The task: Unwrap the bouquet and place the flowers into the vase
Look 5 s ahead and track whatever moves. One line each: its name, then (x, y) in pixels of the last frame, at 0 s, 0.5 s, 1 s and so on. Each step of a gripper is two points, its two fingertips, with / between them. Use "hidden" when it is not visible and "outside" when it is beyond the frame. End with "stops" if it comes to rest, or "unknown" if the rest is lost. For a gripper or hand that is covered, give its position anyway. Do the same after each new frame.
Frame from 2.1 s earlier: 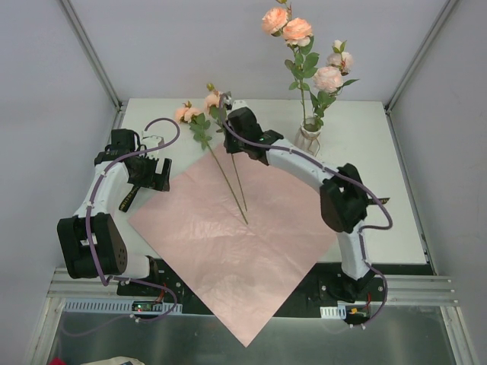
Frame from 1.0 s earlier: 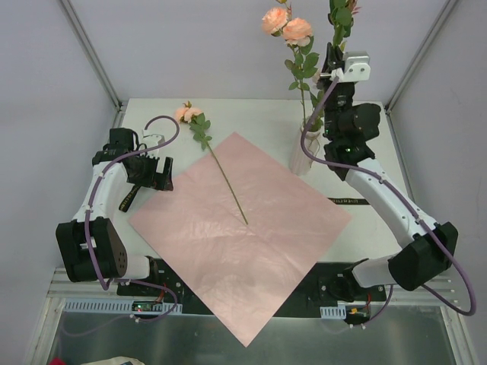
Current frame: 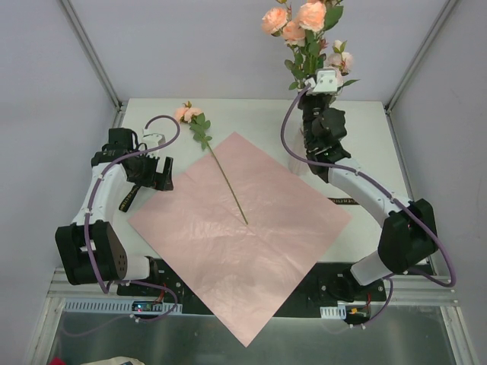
peach rose stem: (314, 58) (313, 75) (311, 88) stops
long peach rose stem: (211, 154) (211, 154) (211, 154) (211, 154) (211, 154) (211, 154) (214, 149) (237, 113) (260, 78) (307, 59) (339, 54)
robot's left gripper: (149, 181)/(172, 187) (143, 172)/(168, 178) (142, 173)/(167, 177) (140, 172)/(164, 178) (140, 177)/(164, 184) (141, 178)/(165, 185) (141, 182)/(165, 188) (140, 182)/(164, 189) (139, 183)/(164, 190) (138, 182)/(163, 189) (136, 176)/(161, 184)
robot's right gripper: (308, 75)/(312, 74) (292, 95)/(312, 93) (266, 105)/(293, 97) (210, 164)/(223, 152) (214, 168)/(226, 158) (217, 176)/(228, 168) (218, 173)/(223, 169) (221, 169)/(221, 168) (237, 92)/(237, 92) (332, 54)/(332, 54) (340, 39)/(340, 39)

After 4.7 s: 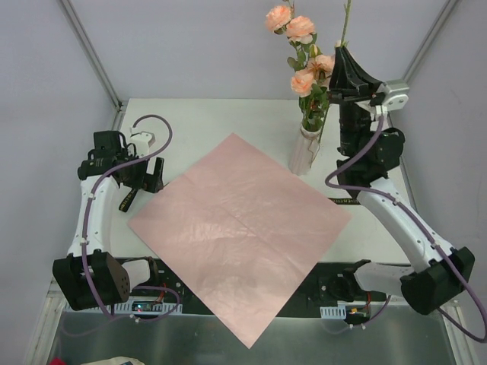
long peach rose stem: (339, 57) (339, 52) (335, 49) (332, 48) (327, 46) (324, 50) (336, 51) (362, 49) (368, 63) (353, 68) (338, 73)
robot's left gripper: (136, 178)/(162, 186) (136, 174)/(161, 181) (135, 168)/(160, 175) (133, 169)/(159, 176) (133, 169)/(158, 177) (132, 169)/(158, 177) (132, 169)/(158, 177) (133, 168)/(158, 176) (135, 168)/(161, 175) stops
robot's right gripper: (340, 46)/(341, 46) (343, 40)/(343, 40) (335, 43)/(336, 43) (332, 40)/(333, 40) (327, 45)/(328, 45) (323, 58)/(323, 58) (330, 72)/(330, 72) (336, 90)/(340, 89) (329, 76)/(340, 74) (301, 125)/(328, 118) (278, 181)/(302, 170)

